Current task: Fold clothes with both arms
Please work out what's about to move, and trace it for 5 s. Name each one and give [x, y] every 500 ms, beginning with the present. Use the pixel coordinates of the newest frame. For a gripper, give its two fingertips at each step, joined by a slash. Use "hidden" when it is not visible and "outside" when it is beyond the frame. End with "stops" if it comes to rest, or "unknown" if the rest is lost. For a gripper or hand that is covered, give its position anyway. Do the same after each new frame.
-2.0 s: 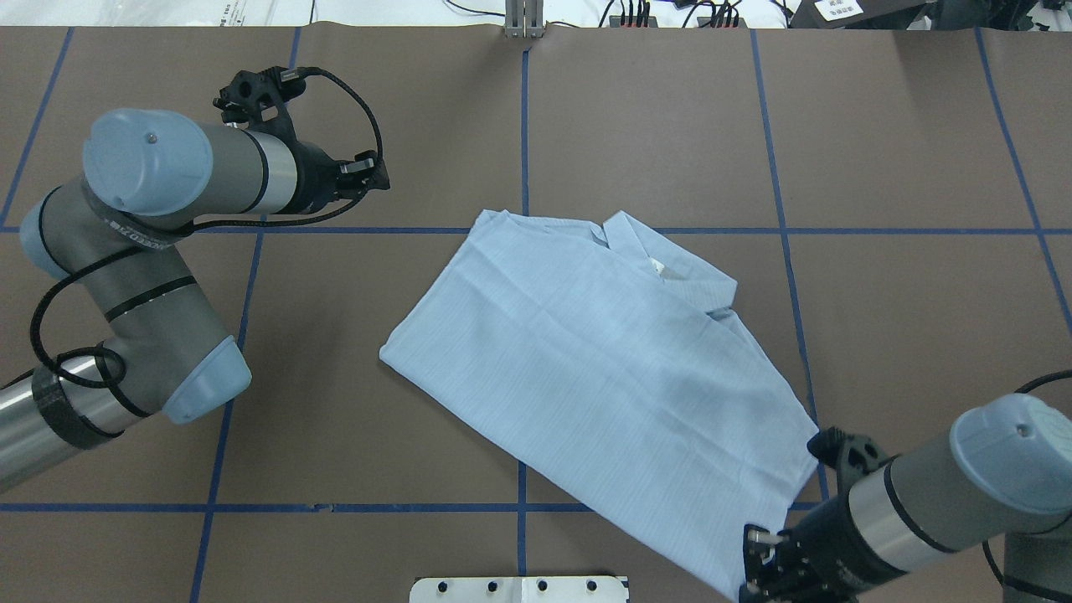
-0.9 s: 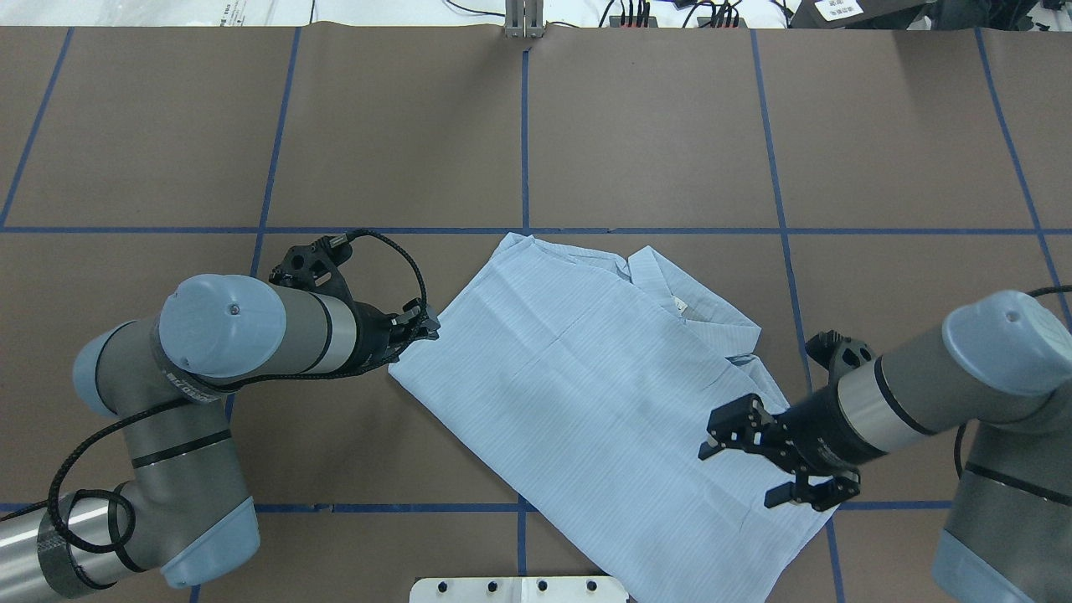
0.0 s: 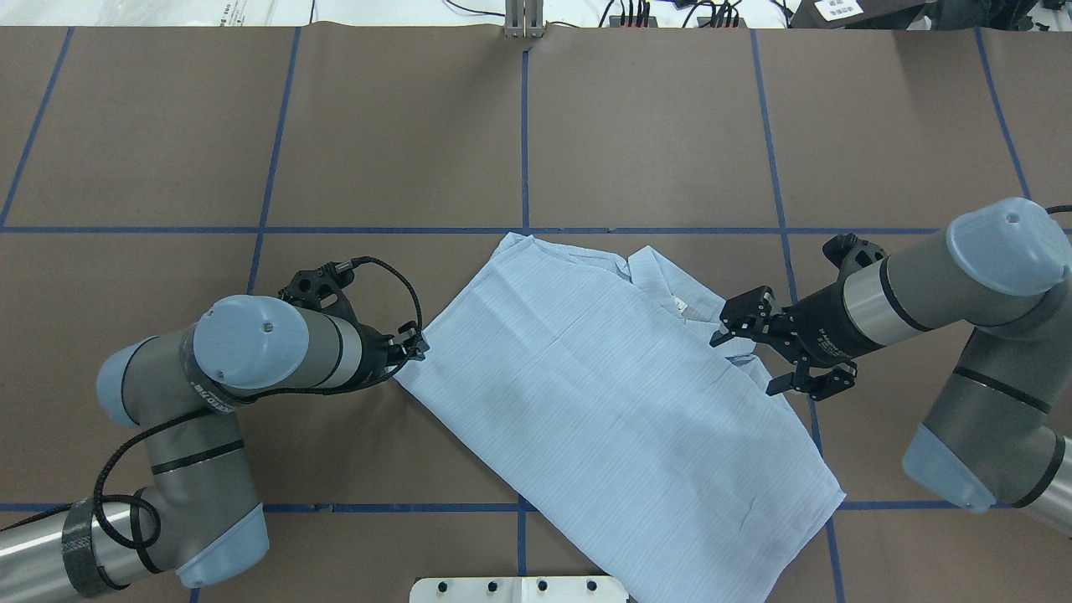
light blue shirt: [621, 417] [621, 417] [621, 417] [580, 389] [504, 331] [489, 307] stops
robot's left gripper: [386, 371]/[421, 353] [389, 374]/[419, 357] [393, 369]/[401, 365] [372, 287]/[372, 287] [373, 144]/[373, 144] [376, 112]/[383, 109] [368, 126]/[390, 115] [362, 130]/[386, 119] [361, 130]/[385, 119] stops
robot's right gripper: [713, 343]/[765, 387] [726, 321]/[776, 364] [719, 303]/[768, 346] [708, 293]/[757, 337] [704, 293]/[753, 337] [666, 297]/[715, 338] [599, 349]/[647, 389] [540, 408]/[588, 453] [535, 438]/[580, 482] [542, 443]/[582, 482] [553, 452]/[574, 473]

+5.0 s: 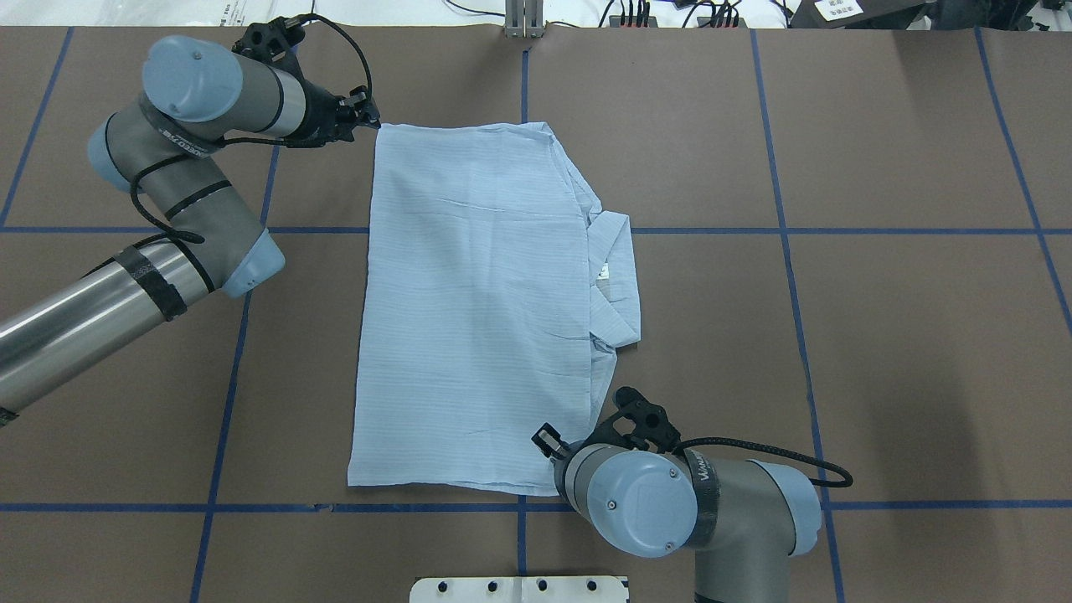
robot's left gripper: [354, 135]/[379, 123] [352, 137]/[377, 125] [354, 178]/[379, 162] [363, 285]/[387, 266] [368, 385]/[395, 364] [339, 437]/[370, 415] [334, 469]/[367, 445] [338, 480]/[370, 456] [340, 485]/[373, 462] [347, 490]/[373, 471] [364, 482]/[364, 482]
robot's right gripper: [554, 453]/[573, 471] [560, 458]/[560, 458] [558, 446]/[558, 446] stops

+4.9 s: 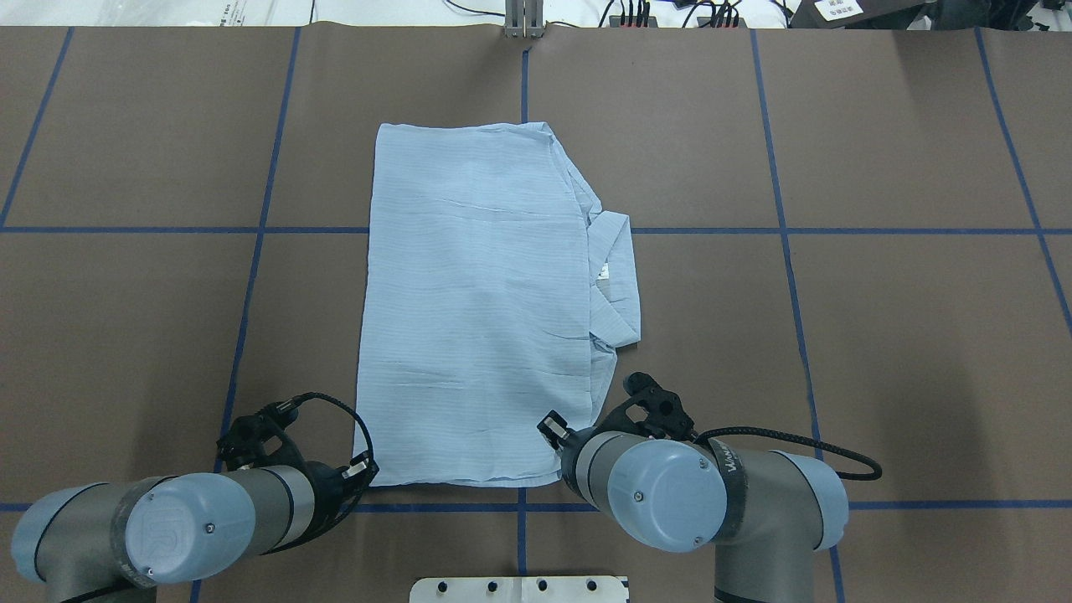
light blue shirt: [489, 308] [492, 310] [497, 315] [496, 296] [497, 267] [494, 256] [488, 243] [482, 223] [481, 216] [483, 210] [485, 206]
robot's left gripper: [360, 485]/[366, 480] [377, 479]/[378, 478] [388, 473]/[388, 473] [385, 404]/[386, 404] [383, 288]/[383, 287] [388, 214]/[389, 214] [376, 170]/[377, 170] [356, 155]/[357, 155] [367, 145]/[367, 145] [376, 138]/[376, 138] [374, 134]/[375, 134]
robot's right gripper: [564, 449]/[564, 450] [563, 447]/[563, 447] [594, 445]/[594, 446] [599, 391]/[599, 392] [589, 273]/[590, 273] [546, 206]/[546, 206] [534, 174]/[534, 174] [542, 159]/[542, 159] [548, 156]/[548, 157] stops

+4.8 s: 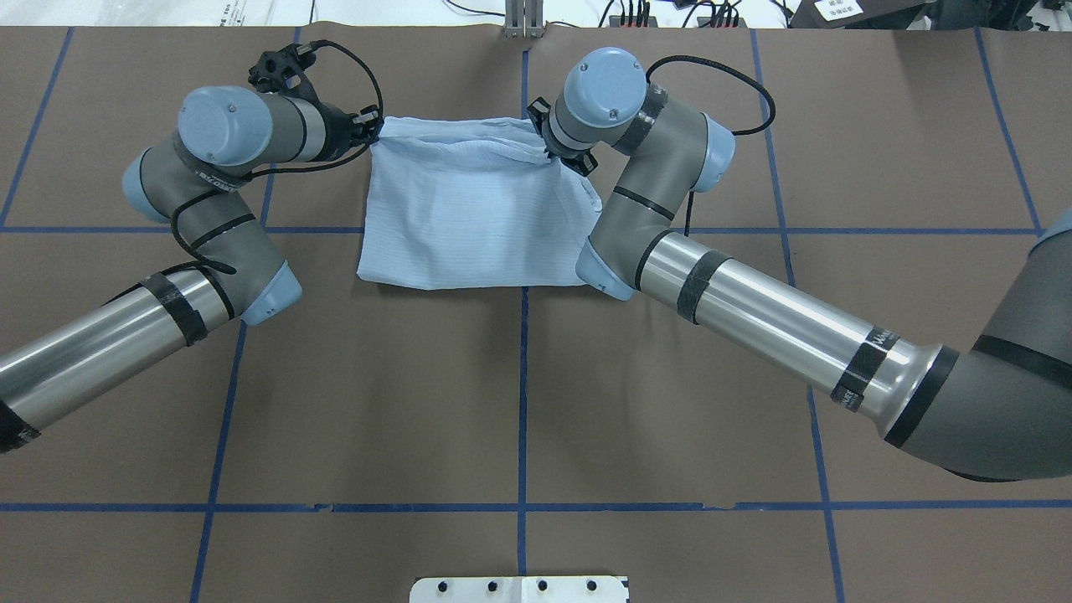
robot's left gripper: [375, 136]/[375, 136] [373, 131]/[374, 131] [349, 128]/[368, 119] [259, 79]/[281, 75] [127, 58]/[153, 61] outside/[15, 43] outside outside outside outside outside
robot's right gripper: [552, 150]/[552, 151] [550, 139]/[559, 148] [555, 101]/[593, 139] [634, 95]/[680, 124] [783, 85]/[841, 94] [977, 67]/[1044, 69] outside outside outside outside [1070, 176]/outside

